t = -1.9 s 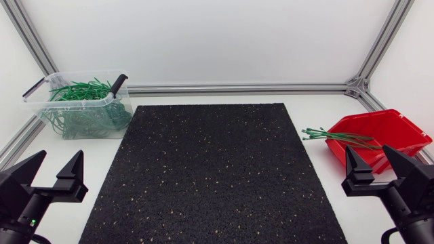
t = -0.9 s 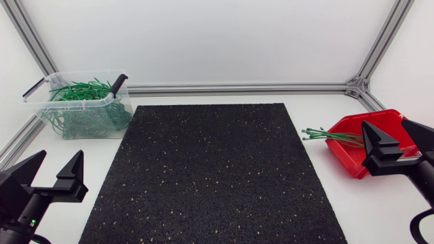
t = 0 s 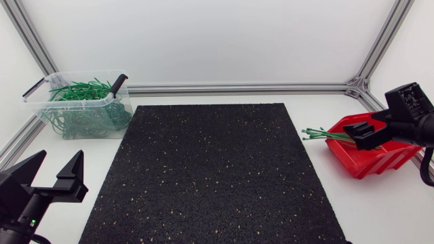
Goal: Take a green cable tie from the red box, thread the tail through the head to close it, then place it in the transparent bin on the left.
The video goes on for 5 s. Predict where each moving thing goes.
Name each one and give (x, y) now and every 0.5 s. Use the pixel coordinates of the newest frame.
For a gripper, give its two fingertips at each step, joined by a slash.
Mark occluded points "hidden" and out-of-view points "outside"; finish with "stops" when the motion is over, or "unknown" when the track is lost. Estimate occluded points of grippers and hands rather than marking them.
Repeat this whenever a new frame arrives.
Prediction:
green cable tie: (342, 136) (342, 136) (342, 136) (343, 136) (347, 135) (350, 134) (353, 132) (356, 130) (331, 132) (299, 135) (266, 138)
green cable tie: (340, 140) (340, 140) (340, 140) (340, 140) (341, 143) (342, 145) (343, 146) stops
robot's left gripper: (47, 152)/(86, 152) (48, 152)/(87, 152) (48, 152)/(87, 152) (48, 152)/(88, 153) (49, 152)/(88, 153) (49, 152)/(88, 153) (49, 152)/(88, 153) (49, 152)/(88, 153) (50, 152)/(89, 153) (57, 151)/(95, 154) (80, 148)/(114, 151)
robot's right gripper: (340, 129)/(370, 116) (327, 138)/(347, 117) (323, 140)/(336, 125) (325, 134)/(329, 128) (323, 134)/(324, 133) (327, 130)/(327, 130) (346, 102)/(346, 102) (355, 93)/(355, 93) (316, 127)/(316, 127) (296, 129)/(296, 129) (249, 117)/(249, 117)

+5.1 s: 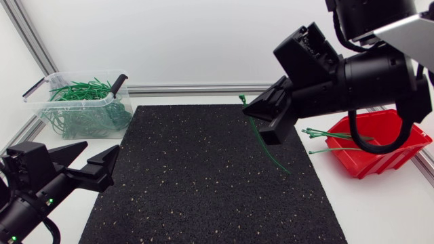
green cable tie: (260, 139) (234, 145) (217, 148) (213, 149) (211, 149) (207, 152) (202, 158) (198, 167) (195, 174) (196, 173) (199, 169)
robot's left gripper: (88, 143)/(122, 147) (146, 139)/(180, 150) (173, 135)/(208, 149) (190, 137)/(224, 151) (191, 132)/(218, 140) (202, 128)/(208, 130) (204, 121)/(205, 122) (199, 136)/(199, 136) (208, 153)/(208, 153) (207, 150)/(207, 150) (213, 144)/(213, 144)
robot's right gripper: (242, 113)/(242, 113) (217, 109)/(217, 109) (206, 101)/(206, 101) (203, 103)/(203, 103) (205, 106)/(205, 106) (205, 107)/(205, 107) (191, 104)/(201, 103) (221, 101)/(231, 100) (233, 122)/(236, 114) (214, 162)/(214, 149) (203, 177)/(202, 161)

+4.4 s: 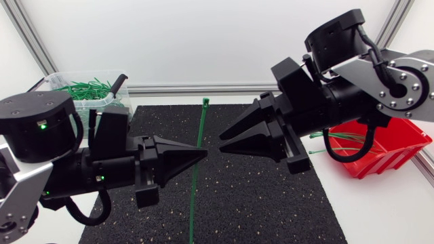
green cable tie: (195, 174) (198, 170) (201, 166) (204, 162) (208, 167) (209, 168) (210, 175) (208, 183) (206, 186) stops
robot's left gripper: (208, 155)/(208, 155) (210, 145)/(210, 145) (224, 141)/(224, 141) (218, 131)/(218, 131) (223, 135)/(223, 135) (224, 136)/(224, 136) (217, 134)/(222, 137) (202, 114)/(207, 116) (203, 112)/(208, 114) (207, 119)/(210, 120) (208, 122)/(209, 122)
robot's right gripper: (217, 151)/(217, 139) (205, 176)/(204, 160) (200, 176)/(199, 160) (214, 164)/(213, 150) (205, 178)/(204, 162) (203, 174)/(203, 171) (204, 179)/(204, 179) (202, 188)/(202, 187) stops

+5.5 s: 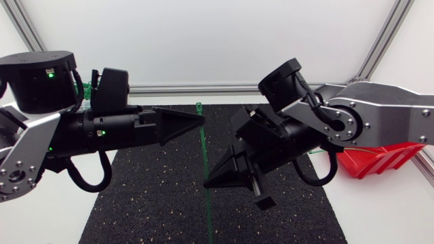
green cable tie: (207, 186) (207, 186) (205, 188) (205, 188) (192, 185) (178, 181) (170, 177) (169, 179) (169, 182) (170, 183) (171, 186)
robot's left gripper: (204, 121)/(205, 121) (203, 120)/(204, 121) (203, 120)/(205, 120) (205, 121)/(205, 121) (186, 109)/(187, 109) (176, 107)/(176, 107) (169, 103)/(169, 103) (171, 110)/(171, 109) (171, 110)/(171, 109) (171, 110)/(171, 110) (173, 113)/(173, 113)
robot's right gripper: (201, 187)/(201, 187) (202, 188)/(202, 188) (201, 189)/(201, 189) (200, 188)/(200, 188) (206, 191)/(208, 166) (229, 179)/(234, 144) (219, 139)/(223, 102) (206, 134)/(200, 97) (177, 180)/(155, 154) (181, 215)/(155, 198) (176, 233)/(163, 227)

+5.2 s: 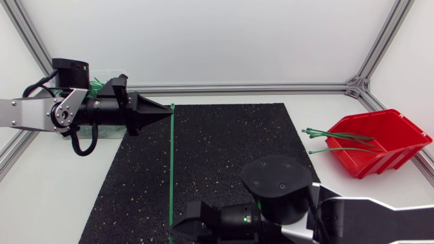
green cable tie: (172, 186) (174, 186) (174, 186) (180, 187) (187, 195) (192, 194) (197, 192) (204, 193) (207, 190) (207, 186) (208, 185)
robot's left gripper: (174, 114)/(174, 114) (176, 115)/(176, 114) (176, 115)/(176, 114) (173, 116)/(173, 116) (183, 129)/(183, 129) (189, 136)/(189, 136) (196, 142)/(196, 142) (200, 138)/(200, 138) stops
robot's right gripper: (172, 232)/(167, 230) (169, 227)/(167, 226) (168, 230)/(166, 229) (165, 218)/(165, 218) (170, 228)/(170, 228) (174, 223)/(174, 223) (178, 202)/(178, 202) (179, 197)/(179, 197) (187, 172)/(187, 172) (191, 162)/(191, 162) (188, 161)/(188, 161)

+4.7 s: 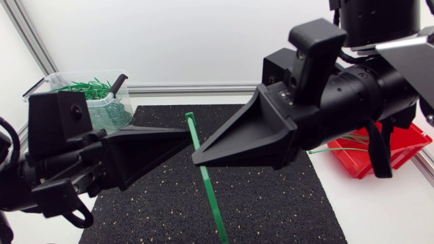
green cable tie: (207, 185) (208, 184) (210, 186) (213, 190) (210, 187) (214, 191) (209, 185) (200, 171) (194, 164) (193, 168) (192, 172)
robot's left gripper: (197, 137)/(197, 137) (199, 140)/(199, 140) (203, 153)/(203, 153) (207, 159)/(207, 160) (200, 151)/(200, 152) (207, 147)/(208, 148) (186, 104)/(187, 104) (175, 93)/(176, 93) (181, 94)/(181, 94) (182, 100)/(182, 100) (182, 101)/(182, 101)
robot's right gripper: (189, 162)/(189, 162) (190, 160)/(190, 160) (190, 157)/(190, 157) (190, 154)/(194, 162) (216, 129)/(219, 143) (213, 143)/(216, 151) (223, 139)/(227, 142) (223, 124)/(229, 111) (223, 117)/(229, 88) (211, 139)/(206, 100) (199, 153)/(185, 116)

